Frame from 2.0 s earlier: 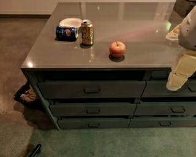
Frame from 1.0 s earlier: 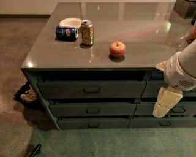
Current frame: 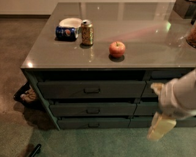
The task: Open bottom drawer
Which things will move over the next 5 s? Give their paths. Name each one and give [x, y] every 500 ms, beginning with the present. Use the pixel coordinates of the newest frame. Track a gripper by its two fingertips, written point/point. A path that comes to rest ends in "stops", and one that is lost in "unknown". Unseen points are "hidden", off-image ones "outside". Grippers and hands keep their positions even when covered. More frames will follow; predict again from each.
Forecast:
robot gripper: [151, 85]/[151, 139] [149, 101]/[145, 153] [147, 107]/[142, 156] [139, 107]/[139, 152] [131, 110]/[134, 150] [127, 116]/[128, 155] [116, 127]/[118, 156] [123, 131]/[120, 156] [126, 132]/[121, 156] [127, 132]/[121, 156] [121, 135]/[117, 156]

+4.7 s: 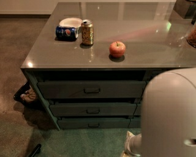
robot gripper: [128, 132]/[121, 156] [118, 137]/[115, 156] [109, 143]/[110, 156] [107, 141]/[108, 156] [105, 140]/[107, 156] [104, 138]/[105, 156] [104, 134]/[104, 156] [104, 130]/[103, 156] [103, 125]/[102, 152] [103, 121]/[102, 145] [102, 116]/[103, 139]

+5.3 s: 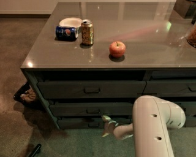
robot gripper: [102, 116]/[102, 136] [102, 116]/[102, 136] [100, 117]/[99, 136] [100, 117]/[99, 135] [101, 117]/[99, 133] [101, 117]/[99, 136] [101, 117]/[100, 138] [102, 117]/[100, 140] [102, 117]/[101, 141] [103, 121]/[104, 146] [105, 124]/[105, 150]

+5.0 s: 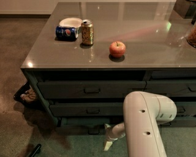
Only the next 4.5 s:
dark gray drawer with black handle: [93, 126] [93, 126] [93, 126] [94, 127] [94, 128] [94, 128] [94, 128] [94, 130] [94, 131] [94, 134]
robot gripper: [105, 124]/[105, 150] [104, 123]/[103, 149] [102, 122]/[102, 148] [103, 124]/[102, 150] [104, 125]/[103, 151] [104, 125]/[103, 152] [104, 126]/[103, 153] [104, 130]/[103, 156] [104, 131]/[103, 156] [105, 137]/[103, 156]

